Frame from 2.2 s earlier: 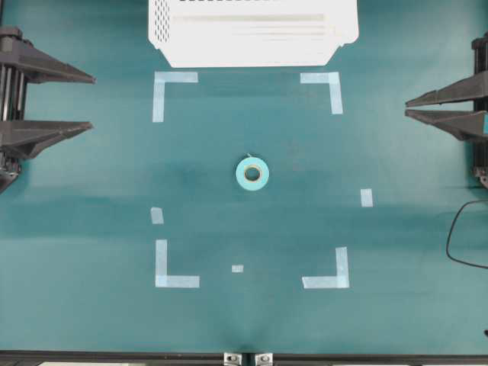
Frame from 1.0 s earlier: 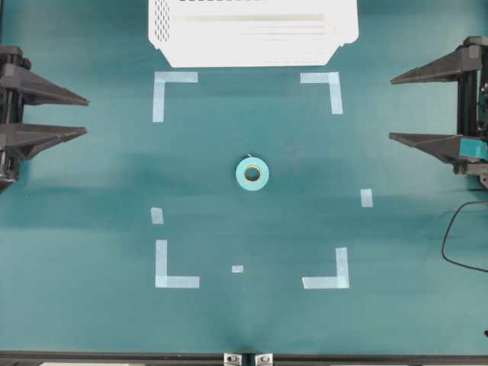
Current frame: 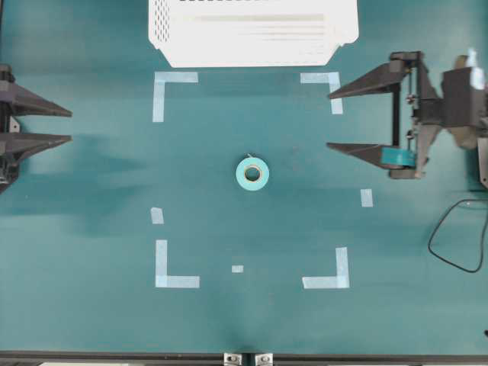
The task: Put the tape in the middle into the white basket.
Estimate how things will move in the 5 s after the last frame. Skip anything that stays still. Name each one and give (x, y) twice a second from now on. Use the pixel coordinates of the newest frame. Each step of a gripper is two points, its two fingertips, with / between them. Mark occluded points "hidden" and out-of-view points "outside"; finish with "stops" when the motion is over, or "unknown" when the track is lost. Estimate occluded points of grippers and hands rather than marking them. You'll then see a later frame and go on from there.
robot's right gripper: (332, 151)/(332, 91) (307, 155)/(308, 99) (292, 160)/(294, 106) (283, 164)/(285, 112) (272, 170)/(274, 121) (265, 182)/(266, 133) (262, 189)/(264, 141) (257, 195)/(259, 147) (254, 195)/(257, 149) (251, 196)/(253, 150) (253, 187)/(255, 156)

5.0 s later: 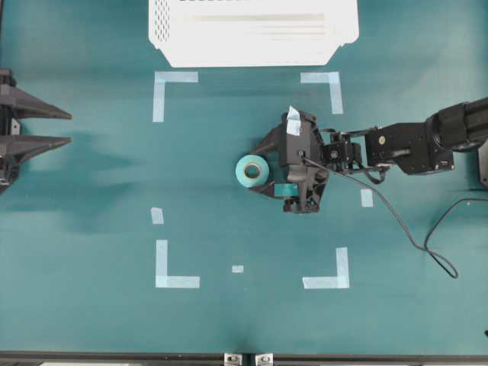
teal tape roll: (252, 171) (257, 167) (259, 158) (262, 140) (265, 114) (283, 55) (298, 8) hidden hidden (299, 16) (301, 18)
robot's right gripper: (253, 187)/(255, 156) (256, 183)/(258, 151) (258, 177)/(260, 143) (262, 162)/(265, 127) (262, 134)/(268, 98) (278, 66)/(289, 31) (292, 16)/outside outside (297, 8)/outside (291, 20)/outside (296, 92)/(307, 39)

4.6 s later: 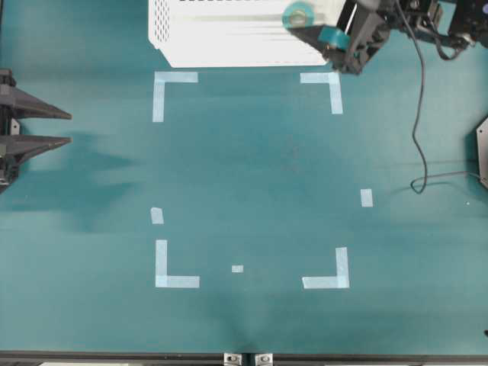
robot's right gripper: (288, 30)/outside (301, 106)/(310, 53) (321, 131)/(325, 76) (371, 134)/(373, 76) (417, 157)/(413, 98) (430, 166)/(423, 109) (428, 169)/(423, 116) (427, 169)/(423, 118) stops

